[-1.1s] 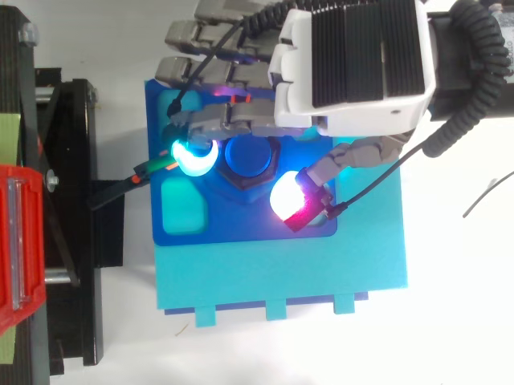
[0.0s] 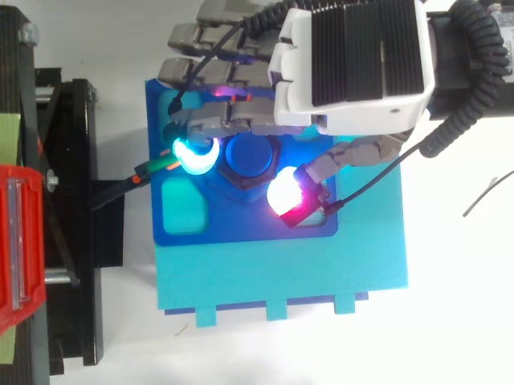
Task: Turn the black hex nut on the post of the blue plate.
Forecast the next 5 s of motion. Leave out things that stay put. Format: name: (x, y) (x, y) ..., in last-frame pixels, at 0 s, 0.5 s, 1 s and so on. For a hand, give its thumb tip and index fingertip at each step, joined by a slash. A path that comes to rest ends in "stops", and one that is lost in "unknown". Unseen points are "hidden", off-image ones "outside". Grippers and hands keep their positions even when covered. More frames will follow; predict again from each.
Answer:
robot hand with glowing fingertips: (281, 198)/(195, 159) (281, 198)/(195, 159) (279, 208)/(195, 159) (257, 224)/(166, 141) (337, 226)/(222, 117) (512, 241)/(355, 97) (512, 254)/(431, 95) (512, 245)/(442, 83) stops

